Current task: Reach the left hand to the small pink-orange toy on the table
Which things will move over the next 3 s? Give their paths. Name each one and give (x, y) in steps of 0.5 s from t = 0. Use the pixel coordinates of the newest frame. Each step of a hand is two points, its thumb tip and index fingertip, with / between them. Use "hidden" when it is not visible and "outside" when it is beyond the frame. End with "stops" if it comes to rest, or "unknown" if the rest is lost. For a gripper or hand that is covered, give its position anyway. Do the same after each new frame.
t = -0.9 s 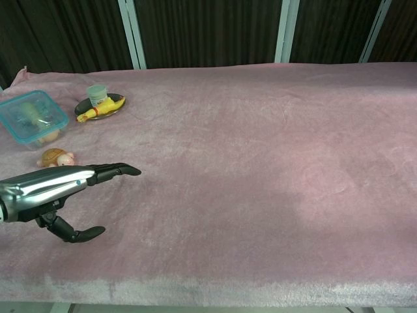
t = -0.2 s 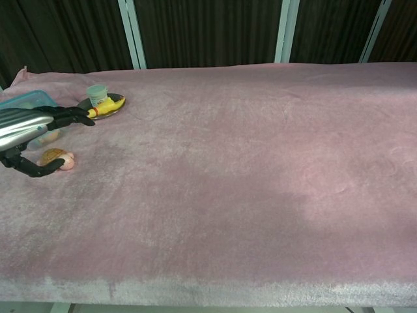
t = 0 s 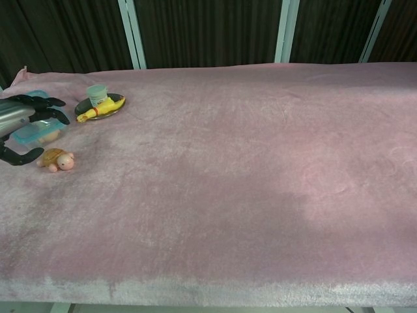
pink toy turtle with orange shell: (57, 160) (57, 160) (56, 161) (60, 161) (65, 161) stops
left robot hand: (43, 149)/(69, 123) (45, 160)/(67, 138) (47, 166)/(61, 149) (54, 163)/(64, 152) (59, 164)/(69, 152) outside outside

